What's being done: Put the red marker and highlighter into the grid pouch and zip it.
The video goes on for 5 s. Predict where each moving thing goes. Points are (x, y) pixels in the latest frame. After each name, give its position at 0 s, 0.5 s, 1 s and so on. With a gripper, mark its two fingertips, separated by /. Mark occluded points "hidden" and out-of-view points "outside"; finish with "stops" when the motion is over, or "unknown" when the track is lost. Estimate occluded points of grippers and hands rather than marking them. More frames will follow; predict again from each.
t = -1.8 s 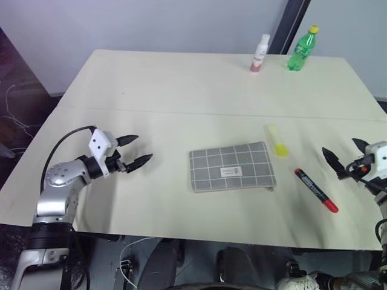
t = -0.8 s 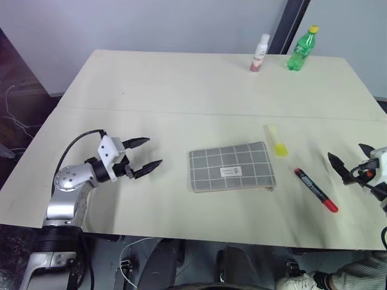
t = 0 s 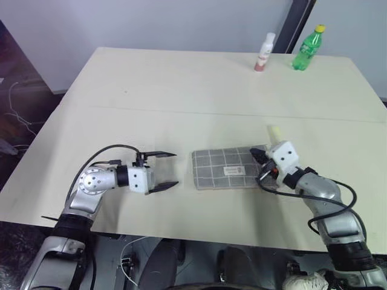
gray grid pouch: (234, 167) (233, 168) (232, 169) (223, 159) (221, 146) (220, 142) (219, 141) (224, 138) (224, 144) (221, 143) (219, 138)
left gripper: (177, 155)/(179, 182) (194, 162)/(194, 178) (212, 170)/(209, 173) (201, 164)/(198, 168) (198, 151)/(195, 156) (199, 147)/(196, 152) (200, 146)/(197, 151) (203, 149)/(200, 154) (204, 151)/(201, 156) (202, 150)/(199, 155) (199, 144)/(197, 150)
right gripper: (250, 150)/(253, 148) (248, 155)/(251, 153) (246, 160)/(249, 158) (247, 170)/(264, 153) (245, 168)/(266, 156) (239, 162)/(256, 154) (233, 155)/(243, 150) (223, 150)/(226, 147) (204, 164)/(205, 160) (223, 172)/(235, 152) (248, 161)/(265, 145)

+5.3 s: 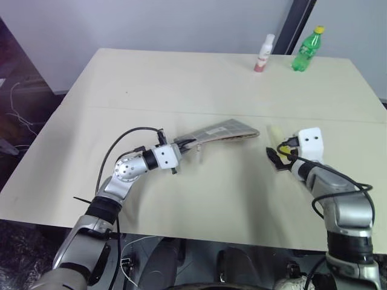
gray grid pouch: (217, 134) (215, 133) (218, 126) (224, 128) (224, 131) (223, 139) (223, 149) (225, 149) (229, 152) stops
yellow highlighter: (278, 141) (279, 140) (272, 135) (262, 139) (262, 145) (251, 151) (234, 156) hidden hidden hidden hidden
red and black marker: hidden (317, 192) (317, 192) (317, 192) (317, 192) (317, 192) (317, 192) (317, 192) (317, 192) (320, 193) (304, 176)
left gripper: (197, 140)/(195, 144) (192, 139)/(191, 144) (188, 133)/(190, 136) (191, 134)/(193, 138) (193, 136)/(194, 141) (198, 143)/(197, 149) (203, 151)/(201, 156) stops
right gripper: (266, 147)/(282, 141) (279, 149)/(288, 144) (274, 150)/(286, 141) (265, 153)/(275, 143) (266, 157)/(275, 146) (257, 160)/(263, 148) (241, 163)/(244, 151) (254, 169)/(263, 155) (294, 186)/(315, 167) (320, 201)/(334, 196) (307, 188)/(313, 181)

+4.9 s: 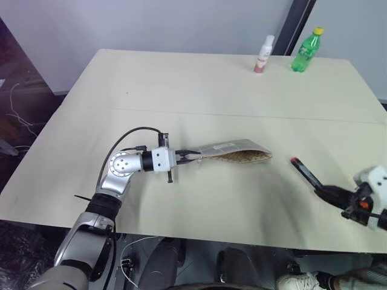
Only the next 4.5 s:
gray grid pouch: (229, 151) (233, 152) (230, 149) (235, 157) (235, 155) (236, 149) (236, 150) (243, 155) (239, 158) (236, 161)
red and black marker: (312, 179) (270, 165) (242, 156) hidden hidden hidden hidden hidden hidden hidden
left gripper: (201, 153)/(200, 158) (204, 153)/(203, 159) (212, 153)/(209, 159) (214, 156)/(212, 161) (214, 154)/(211, 159) (218, 149)/(214, 154) (218, 149)/(214, 155) (218, 151)/(214, 157) (202, 133)/(202, 156) (160, 126)/(172, 147)
right gripper: (314, 191)/(322, 185) (276, 174)/(280, 165) (244, 161)/(246, 152) (233, 172)/(238, 158) (234, 189)/(243, 168) (213, 180)/(223, 171) (209, 171)/(214, 167) (267, 172)/(270, 170) (277, 186)/(291, 172) (284, 199)/(301, 178)

